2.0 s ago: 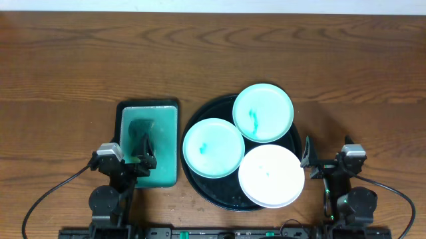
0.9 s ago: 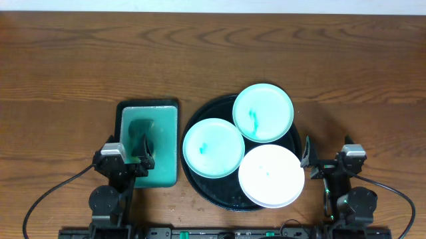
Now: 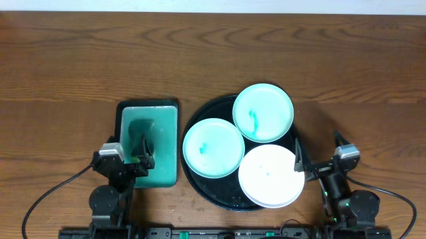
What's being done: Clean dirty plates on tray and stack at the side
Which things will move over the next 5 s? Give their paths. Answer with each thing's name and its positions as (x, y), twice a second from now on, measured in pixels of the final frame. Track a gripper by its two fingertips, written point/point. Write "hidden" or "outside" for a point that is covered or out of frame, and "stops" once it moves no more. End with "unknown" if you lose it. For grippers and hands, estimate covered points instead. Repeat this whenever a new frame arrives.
robot's left gripper: (112, 138)/(141, 135) (108, 129)/(138, 123) (104, 131)/(136, 122) (117, 139)/(148, 130) (118, 139)/(149, 130) (118, 140)/(149, 131) (118, 140)/(149, 131) (118, 140)/(149, 131) (124, 138)/(143, 132) (125, 136)/(147, 131) (133, 139)/(149, 136)
robot's right gripper: (298, 139)/(333, 132) (300, 128)/(336, 119) (286, 127)/(317, 127) (263, 121)/(294, 117) (250, 106)/(276, 103) (225, 138)/(249, 135) (232, 148)/(251, 148) (237, 140)/(240, 140) (240, 144)/(240, 144) stops

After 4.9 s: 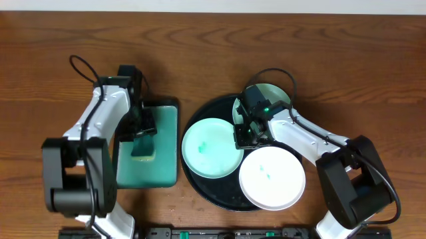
green and yellow sponge: (142, 140) (141, 132) (140, 124) (135, 111) (124, 94) (122, 91) (122, 91) (132, 113) (142, 129) (161, 131) (187, 138)
robot's left gripper: (132, 139)/(149, 135) (127, 139)/(140, 135) (134, 137)/(136, 137) (131, 112)/(134, 111) (115, 95)/(118, 95) (112, 96)/(115, 95) (112, 95)/(115, 95) (120, 108)/(122, 108) (141, 131)/(143, 131) (151, 128)/(153, 128) (193, 137)/(194, 137)

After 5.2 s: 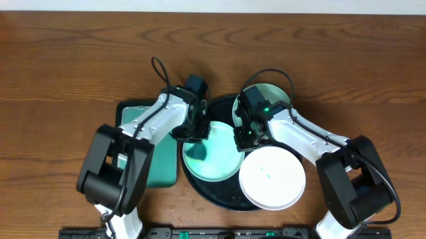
green and yellow sponge: (197, 143) (218, 146) (221, 155) (214, 157) (197, 148) (208, 145) (208, 141) (172, 129) (138, 122) (146, 127) (146, 128)
mint green plate: (263, 113) (269, 115) (267, 115) (265, 117) (266, 119) (272, 121) stops
white plate: (272, 179) (277, 181) (275, 181) (271, 184) (268, 186) (268, 189) (270, 187) stops
robot's left gripper: (198, 141)/(199, 141) (223, 144)/(224, 145) (234, 155)/(236, 155) (207, 155)/(209, 155) (186, 146)/(188, 146) (212, 142)/(214, 143) (219, 149)/(220, 149) (163, 120)/(165, 120) (133, 115)/(135, 115) (142, 127)/(147, 126) (129, 115)/(156, 112)

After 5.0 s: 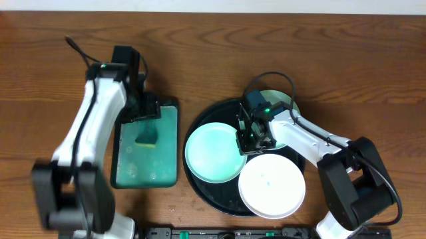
mint green plate: (216, 153) (217, 150) (220, 135) (223, 113) (229, 107) (231, 123) (236, 120) (238, 123) (237, 124) (245, 119) (316, 85)
robot's left gripper: (130, 117)/(155, 114) (120, 113)/(150, 111) (120, 115)/(150, 113) stops
robot's right gripper: (244, 150)/(244, 150) (243, 146)/(243, 146) (254, 139)/(254, 139) (254, 111)/(254, 111) (265, 104)/(265, 104) (259, 114)/(259, 114) (256, 105)/(256, 105) (252, 110)/(252, 110) (248, 118)/(248, 118) (263, 107)/(263, 107) (351, 94)/(351, 94)

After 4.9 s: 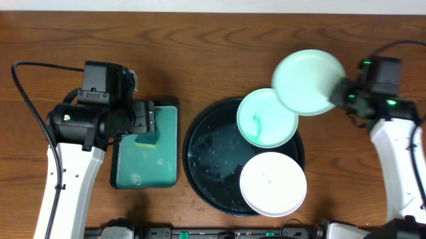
mint green plate: (309, 82) (361, 99) (369, 112) stops
mint green plate: (268, 118) (268, 118) (268, 118) (268, 118) (268, 118) (266, 118) (261, 115) (257, 108) (239, 124) (224, 134) (223, 135)
robot's left gripper: (119, 117)/(150, 116) (119, 117)/(150, 116) (119, 117)/(150, 116) (119, 117)/(150, 116) (120, 117)/(151, 115) (120, 118)/(151, 116) (120, 119)/(151, 118) (120, 120)/(151, 118) (123, 119)/(149, 118) (129, 120)/(152, 119) (134, 130)/(150, 129)
robot's right gripper: (338, 92)/(338, 92) (386, 116)/(386, 116) (389, 134)/(390, 134) (376, 87)/(403, 106) (307, 86)/(332, 92) (279, 103)/(295, 105) (277, 112)/(285, 113) (291, 104)/(291, 104) (265, 117)/(265, 117) (249, 128)/(249, 128) (249, 129)/(249, 129)

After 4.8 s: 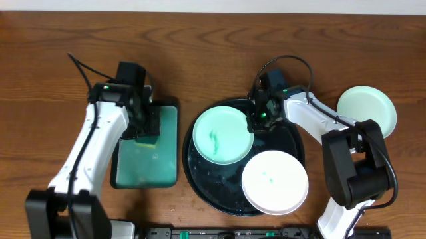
green and yellow sponge: (146, 128) (146, 128) (147, 128) (148, 128) (148, 127) (141, 110) (132, 99) (136, 113) (159, 130) (192, 140) (212, 143)
robot's left gripper: (139, 131)/(155, 129) (137, 132)/(151, 130) (142, 125)/(153, 124) (143, 125)/(153, 124) (148, 125)/(149, 125) (138, 108)/(140, 108) (123, 104)/(125, 104) (129, 110)/(131, 110) (152, 132)/(153, 132) (204, 130)/(205, 130) (215, 137)/(216, 137)

